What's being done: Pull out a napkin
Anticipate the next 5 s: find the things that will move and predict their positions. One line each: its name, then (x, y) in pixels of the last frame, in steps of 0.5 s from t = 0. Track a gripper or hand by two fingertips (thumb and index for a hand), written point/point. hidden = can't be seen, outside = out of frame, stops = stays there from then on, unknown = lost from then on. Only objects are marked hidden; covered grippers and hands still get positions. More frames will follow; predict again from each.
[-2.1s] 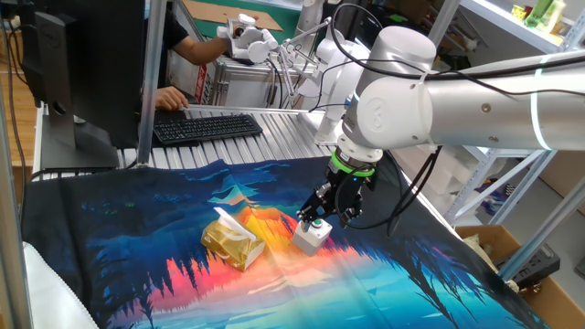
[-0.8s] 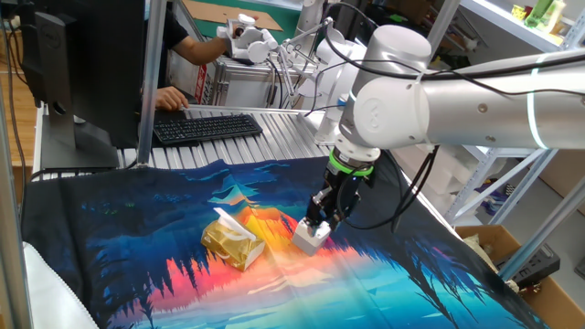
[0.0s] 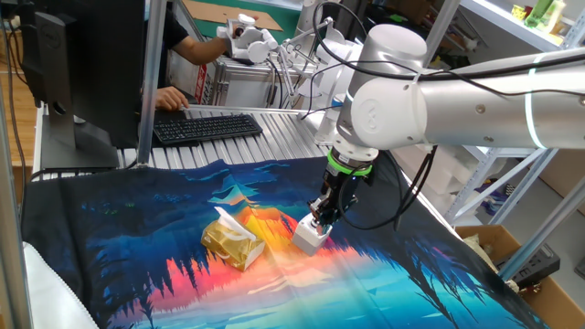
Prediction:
human hand on the right: (227, 37)/(239, 32) (224, 37)/(237, 32) (219, 36)/(232, 31) (213, 35)/(226, 30) (207, 33)/(220, 28) (203, 32)/(216, 27) stops
gripper: (319, 233)/(322, 232) (318, 233)/(318, 233) (309, 235)/(309, 235) (295, 230)/(295, 230) (282, 226)/(282, 226) (272, 221)/(272, 221) (266, 220)/(266, 220) stops

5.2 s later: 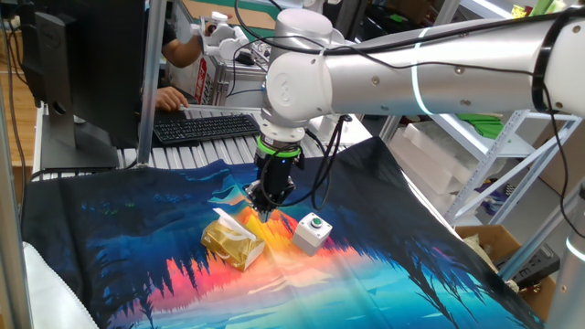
human hand on the right: (198, 33)/(211, 28) (199, 34)/(211, 29) (200, 34)/(213, 30) (202, 36)/(216, 31) (201, 35)/(214, 31) (199, 35)/(212, 31) (198, 36)/(211, 31) (198, 39)/(211, 34) (199, 44)/(212, 39) stops
gripper: (262, 221)/(262, 221) (263, 221)/(263, 221) (262, 221)/(262, 221) (263, 221)/(263, 221) (263, 221)/(263, 221) (256, 217)/(256, 217) (255, 217)/(255, 217) (256, 225)/(256, 225) (258, 233)/(258, 233) stops

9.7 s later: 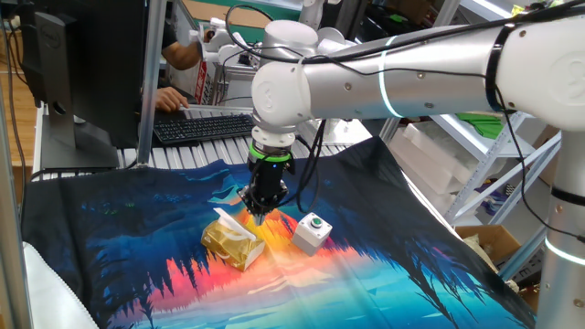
human hand on the right: (197, 40)/(210, 36) (198, 37)/(211, 33) (198, 40)/(211, 35) (198, 42)/(210, 37) (197, 44)/(210, 39) (198, 46)/(211, 42) (198, 48)/(211, 43) (198, 48)/(211, 43) (205, 50)/(218, 46) (216, 56)/(230, 53) (220, 60)/(234, 56)
gripper: (258, 223)/(258, 223) (258, 217)/(258, 217) (259, 218)/(259, 218) (259, 227)/(259, 227) (259, 234)/(259, 234) (260, 243)/(260, 243) stops

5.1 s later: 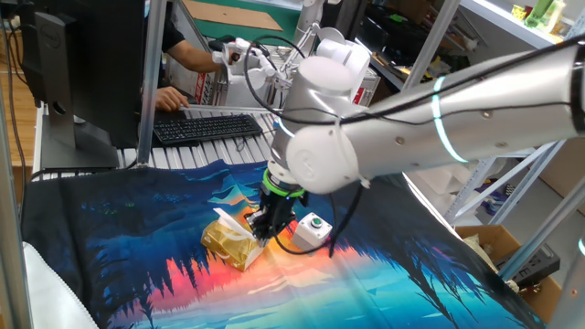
human hand on the right: (221, 60)/(235, 57) (221, 60)/(235, 57) (221, 60)/(235, 57) (215, 57)/(228, 53) (209, 53)/(222, 49) (206, 50)/(219, 46) (205, 49)/(218, 46) (205, 51)/(218, 47) (205, 53)/(218, 49) (205, 53)/(218, 49) (208, 42)/(221, 37)
gripper: (261, 245)/(261, 245) (261, 245)/(261, 245) (260, 244)/(260, 244) (247, 237)/(247, 237) (236, 228)/(236, 228) (230, 219)/(230, 219) (224, 220)/(233, 220) (220, 224)/(235, 223) (225, 224)/(231, 224) (227, 223)/(227, 223) (230, 207)/(230, 207)

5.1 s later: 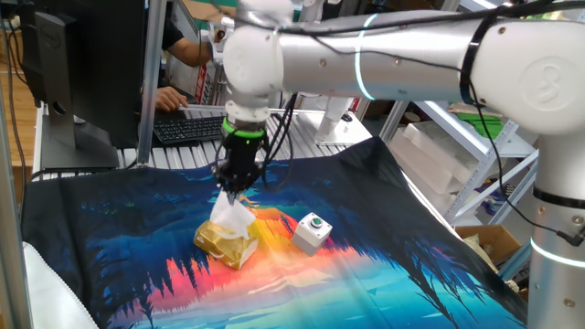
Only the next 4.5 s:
white paper napkin: (231, 216) (236, 208) (241, 199) (249, 186) (267, 178) (283, 180) (288, 182) (291, 181) (291, 184) (290, 191)
human hand on the right: (208, 40)/(221, 35) (211, 32)/(224, 27) (215, 26)/(228, 21) (220, 22)/(233, 18) (228, 22)/(241, 17) (235, 23)/(249, 17) stops
gripper: (232, 203)/(232, 203) (240, 189)/(240, 189) (250, 175)/(250, 175) (259, 167)/(259, 167) (276, 165)/(276, 165) (295, 166)/(295, 166) stops

